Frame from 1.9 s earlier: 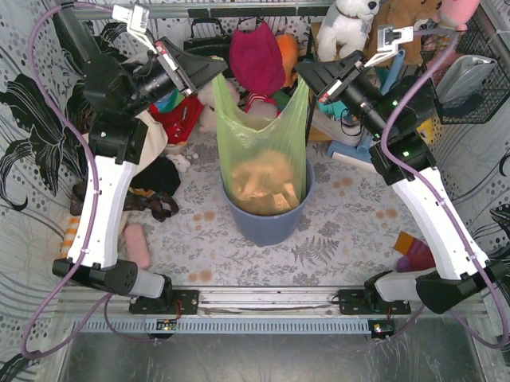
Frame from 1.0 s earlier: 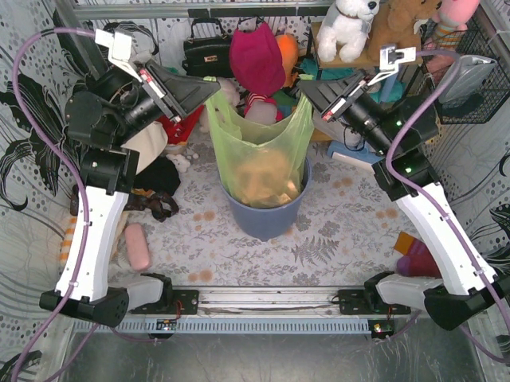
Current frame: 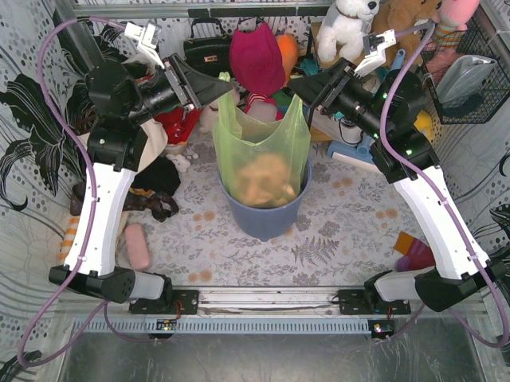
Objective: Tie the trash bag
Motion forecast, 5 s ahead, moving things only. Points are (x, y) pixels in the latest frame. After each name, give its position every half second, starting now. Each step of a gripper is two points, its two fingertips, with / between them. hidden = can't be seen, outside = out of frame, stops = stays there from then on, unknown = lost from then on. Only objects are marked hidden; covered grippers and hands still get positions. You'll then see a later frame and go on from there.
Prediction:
green trash bag: (262, 154) (262, 154) (262, 151) (262, 147) (258, 143) (252, 140) (249, 143) (246, 144) stops
blue trash bin: (265, 190) (265, 190) (265, 188) (267, 186) (264, 185) (260, 184) (255, 184) stops
robot's left gripper: (221, 83)/(229, 83) (224, 72)/(231, 72) (228, 65)/(228, 65) (212, 80)/(212, 80) (211, 59)/(211, 59) (200, 41)/(200, 41) (197, 48)/(197, 48) (192, 65)/(198, 66) (174, 72)/(186, 77) (203, 69)/(211, 77) (258, 103)/(271, 108)
robot's right gripper: (291, 81)/(297, 82) (291, 82)/(296, 83) (293, 73)/(293, 73) (297, 89)/(297, 89) (294, 78)/(294, 78) (277, 69)/(277, 69) (272, 72)/(272, 72) (282, 74)/(286, 74) (293, 69)/(304, 69) (285, 76)/(296, 75) (287, 74)/(298, 74)

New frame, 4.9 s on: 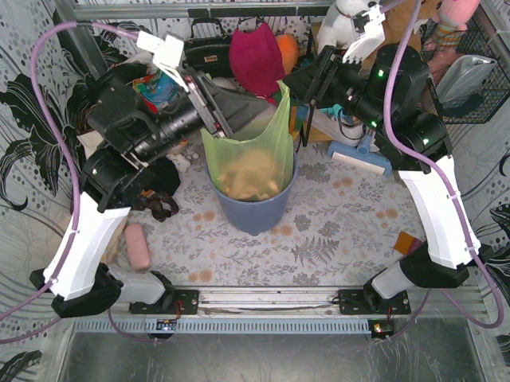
robot's left gripper: (255, 96)/(267, 102) (263, 109)/(278, 111) (266, 101)/(280, 103) (282, 108)/(282, 108) (275, 107)/(278, 108) (274, 106)/(296, 120) (269, 95)/(293, 118) (277, 82)/(298, 106) (289, 87)/(294, 95) (292, 93)/(292, 93) (291, 93)/(291, 93)
robot's right gripper: (287, 77)/(299, 77) (282, 77)/(290, 77) (284, 76)/(284, 76) (285, 77)/(285, 77) (289, 89)/(289, 89) (290, 85)/(290, 85) (291, 84)/(291, 84) (289, 86)/(289, 86) (288, 88)/(288, 88) (299, 78)/(303, 76) (285, 85)/(288, 84)

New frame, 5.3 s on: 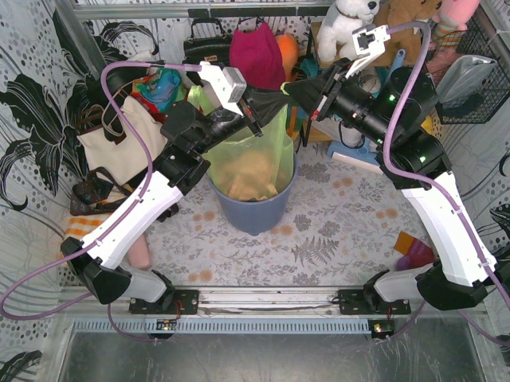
green trash bag: (248, 150) (248, 150) (248, 150) (246, 154) (243, 157) (243, 160) (242, 163) (240, 165) stops
robot's left gripper: (291, 93)/(291, 93) (290, 90)/(294, 96) (289, 86)/(293, 93) (292, 100)/(292, 100) (291, 125)/(291, 125) (294, 139)/(294, 139) (293, 153)/(293, 153) (292, 155)/(292, 155) (290, 164)/(290, 164) (288, 173)/(288, 173) (291, 173)/(291, 173)
robot's right gripper: (287, 85)/(287, 85) (286, 85)/(286, 85) (286, 86)/(286, 86) (284, 85)/(291, 82) (244, 74)/(251, 60) (219, 98)/(219, 78) (203, 114)/(198, 94) (198, 106)/(197, 103) (198, 114)/(195, 103) (204, 124)/(192, 103) (200, 116)/(199, 115)

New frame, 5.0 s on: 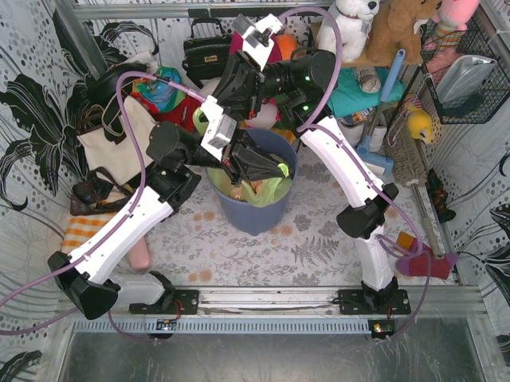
green trash bag: (242, 168) (245, 156) (248, 152) (250, 154) (250, 154) (248, 151) stops
robot's left gripper: (291, 173)/(291, 173) (287, 144)/(287, 144) (270, 123)/(270, 123) (251, 107)/(251, 107) (263, 119)/(263, 119) (285, 120)/(285, 120) (274, 112)/(282, 131) (204, 86)/(225, 103) (213, 69)/(237, 79) (215, 71)/(231, 78) (225, 75)/(229, 77)
robot's right gripper: (200, 116)/(199, 115) (208, 80)/(208, 80) (241, 77)/(241, 77) (274, 110)/(274, 110) (263, 106)/(263, 106) (226, 68)/(226, 68) (225, 70)/(225, 70) (228, 71)/(239, 67) (265, 76)/(286, 69) (262, 108)/(280, 101) (265, 116)/(277, 111)

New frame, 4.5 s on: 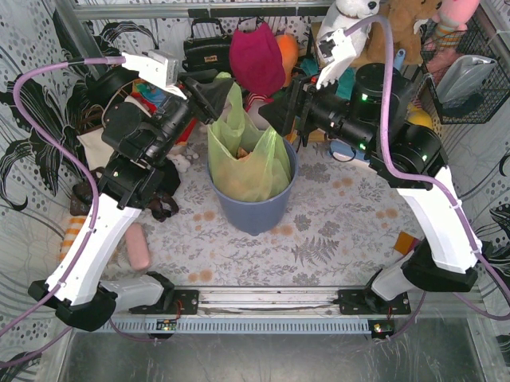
green trash bag: (245, 151) (247, 151) (249, 149) (258, 141) (262, 144) (265, 148) (267, 150) stops
blue trash bin: (253, 183) (253, 183) (254, 183) (262, 181) (267, 181) stops
robot's left gripper: (216, 71)/(231, 78) (225, 75)/(228, 77) (227, 75)/(227, 75) (215, 56)/(215, 56) (207, 64)/(207, 64) (222, 83)/(223, 84) (204, 56)/(220, 67) (268, 98)/(274, 113) (301, 150)/(312, 166) (295, 131)/(311, 142) (290, 118)/(308, 128)
robot's right gripper: (262, 108)/(279, 102) (265, 116)/(277, 111) (276, 104)/(276, 104) (282, 55)/(282, 55) (284, 45)/(284, 45) (297, 73)/(297, 73) (299, 71)/(314, 69) (305, 79)/(327, 76) (306, 69)/(330, 67) (298, 66)/(315, 65) (295, 69)/(307, 67)

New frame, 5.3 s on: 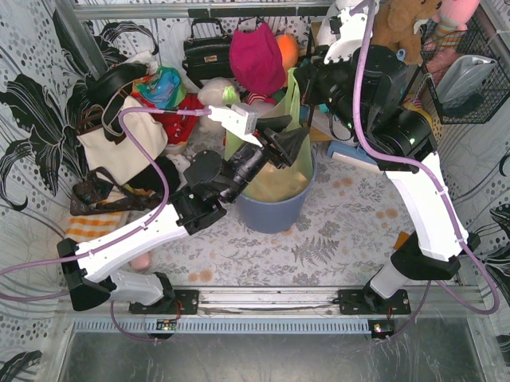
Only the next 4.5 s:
green trash bag: (269, 150) (270, 153) (268, 155) (269, 155) (269, 155) (270, 155) (270, 157) (268, 165) stops
robot's left gripper: (291, 117)/(309, 127) (291, 106)/(311, 116) (280, 89)/(301, 102) (301, 92)/(318, 113) (305, 94)/(315, 106) (310, 100)/(312, 103) (314, 110)/(314, 110) (318, 134)/(318, 134) (320, 158)/(320, 158) (320, 161)/(320, 161)
robot's right gripper: (297, 71)/(297, 71) (306, 82)/(306, 82) (302, 94)/(302, 94) (305, 96)/(305, 96) (306, 96)/(306, 96) (307, 98)/(307, 98) (303, 91)/(307, 90) (259, 90)/(270, 78) (244, 110)/(248, 94) (240, 116)/(239, 98)

